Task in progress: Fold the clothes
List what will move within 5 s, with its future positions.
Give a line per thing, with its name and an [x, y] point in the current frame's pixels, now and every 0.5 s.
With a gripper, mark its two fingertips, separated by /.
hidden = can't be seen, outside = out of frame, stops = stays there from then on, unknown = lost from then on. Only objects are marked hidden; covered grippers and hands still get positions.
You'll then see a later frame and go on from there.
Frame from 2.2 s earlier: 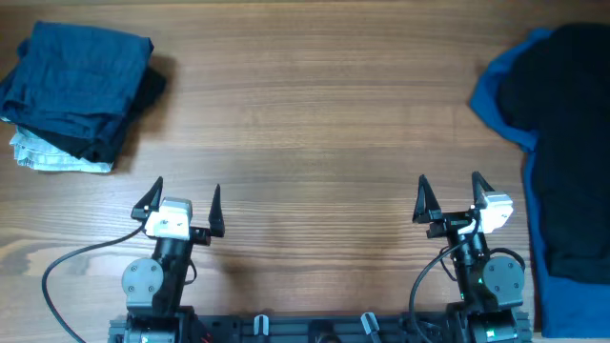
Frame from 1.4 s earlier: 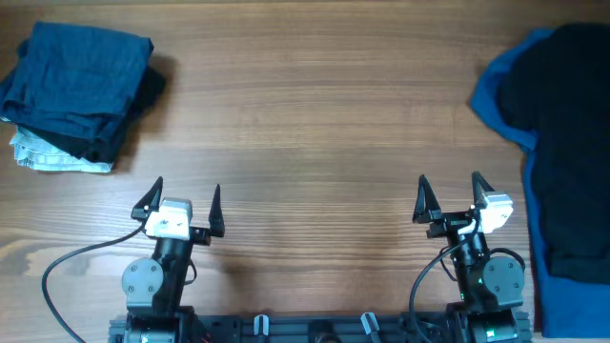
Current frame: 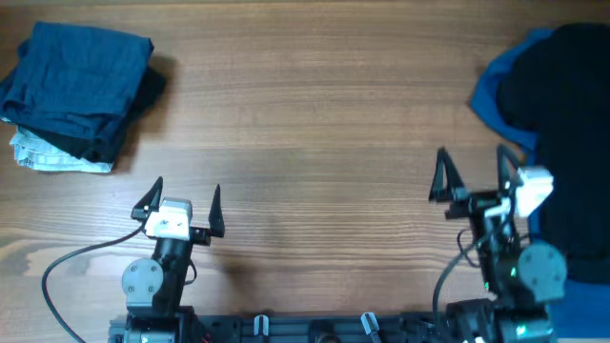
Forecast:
black t-shirt: [570, 148] [570, 148] [570, 148] [570, 148] [563, 143] [488, 138] [371, 136] [348, 135] stops
robot's right gripper: [446, 144]/[502, 141] [493, 3]/[553, 12] [519, 39]/[558, 48] [512, 74]/[527, 80] [542, 44]/[542, 44] [256, 92]/[257, 92] [210, 152]/[237, 130] [338, 42]/[355, 37] [364, 58]/[379, 60] [361, 63]/[375, 67] [366, 52]/[366, 52]

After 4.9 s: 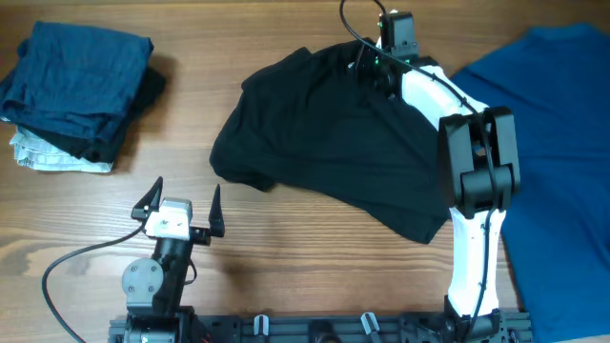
robot's left gripper: [162, 179]/[215, 187] [162, 179]/[215, 187] [162, 179]/[215, 187] [162, 179]/[215, 187] [162, 179]/[215, 187] [162, 179]/[215, 187] [162, 179]/[215, 187] [162, 179]/[215, 187] [152, 174]/[207, 178] [170, 19]/[223, 13] [257, 53]/[296, 61]
robot's right gripper: [366, 54]/[366, 54] [393, 9]/[393, 9] outside [395, 22]/[417, 19] [394, 47]/[399, 46] [427, 34]/[427, 34] [428, 23]/[461, 24] [413, 67]/[457, 74] stops

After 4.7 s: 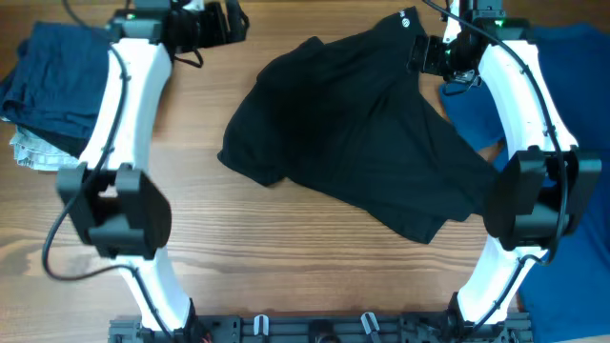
black t-shirt: [356, 127] [356, 127] [350, 127] [330, 124] [294, 116] stops
robot's left gripper: [206, 31]/[249, 24] [261, 64]/[299, 75] [264, 72]/[290, 80] [224, 83]/[228, 82] [158, 76]/[195, 57] [167, 33]/[213, 10] stops
robot's right gripper: [410, 64]/[453, 72] [410, 64]/[453, 72] [410, 64]/[453, 72] [410, 64]/[453, 72] [410, 63]/[453, 71] [407, 112]/[429, 118] [393, 144]/[417, 144] [393, 142]/[411, 135] [383, 147]/[402, 139] [394, 140]/[398, 139] [403, 131]/[403, 131]

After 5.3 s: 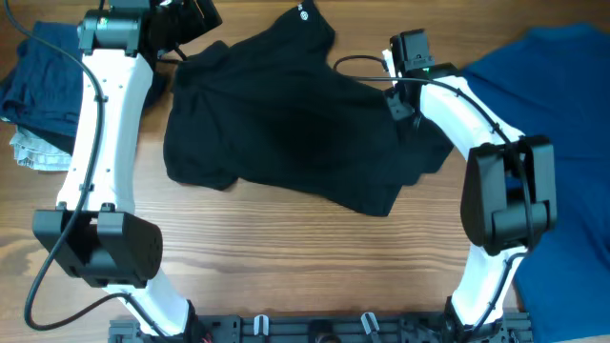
black t-shirt: [295, 114] [300, 111] [300, 111] [301, 111] [301, 111] [301, 111] [302, 111] [307, 111] stops
robot's right gripper: [413, 97]/[413, 97] [425, 59]/[431, 57] [427, 73]/[458, 64] [403, 90]/[425, 89] [422, 84]/[446, 82] [409, 95]/[431, 95] [407, 94]/[429, 95] [444, 71]/[474, 67] [428, 117]/[458, 123] [382, 197]/[401, 205] [384, 198]/[404, 207]

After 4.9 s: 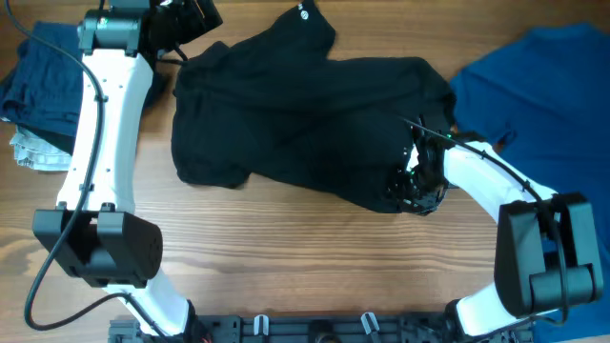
black t-shirt: [307, 111] [310, 114] [316, 119] [316, 120] [316, 121] [316, 122] [316, 123] [304, 136] stops
robot's left gripper: [169, 33]/[214, 10] [169, 33]/[214, 10] [169, 33]/[214, 10] [169, 32]/[214, 10] [159, 101]/[187, 82] [175, 175]/[206, 153] [190, 189]/[202, 180] [175, 225]/[186, 218] [163, 160]/[203, 131] [165, 138]/[204, 110] [165, 137]/[204, 110]
robot's right gripper: [383, 198]/[403, 208] [403, 218]/[404, 218] [426, 223]/[426, 223] [416, 215]/[442, 229] [412, 215]/[439, 227] [412, 199]/[436, 210] [414, 167]/[440, 178] [414, 169]/[440, 180] [423, 126]/[445, 134] [422, 107]/[440, 113] [424, 81]/[447, 86]

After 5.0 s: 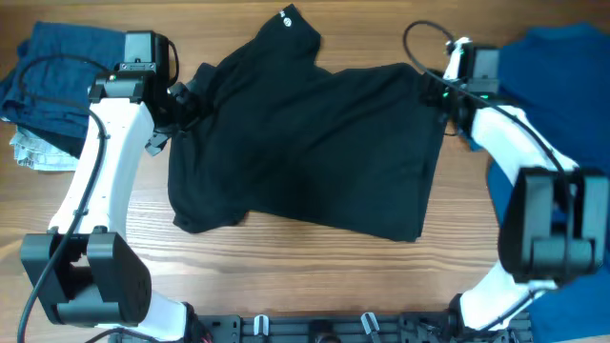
black t-shirt: [301, 137] [301, 137] [324, 137] [353, 137] [376, 136] [330, 142] [321, 142] stops
blue t-shirt: [553, 168] [553, 168] [556, 171] [559, 174] stops
robot's left gripper: [165, 137]/[204, 110] [168, 138]/[204, 113] [169, 140]/[204, 116] [201, 94]/[232, 76] [264, 106]/[269, 105] [195, 131]/[195, 131] [196, 98]/[205, 92] [209, 117]/[210, 117] [209, 115]/[210, 114] [209, 96]/[216, 92] [211, 97]/[218, 93]
robot's right gripper: [424, 81]/[447, 86] [457, 96]/[458, 96] [502, 111]/[502, 111] [522, 100]/[545, 109] [533, 80]/[562, 95] [511, 72]/[532, 79] [435, 88]/[438, 88] [441, 87]/[442, 87] [461, 53]/[461, 53] [446, 79]/[446, 79] [455, 57]/[456, 57]

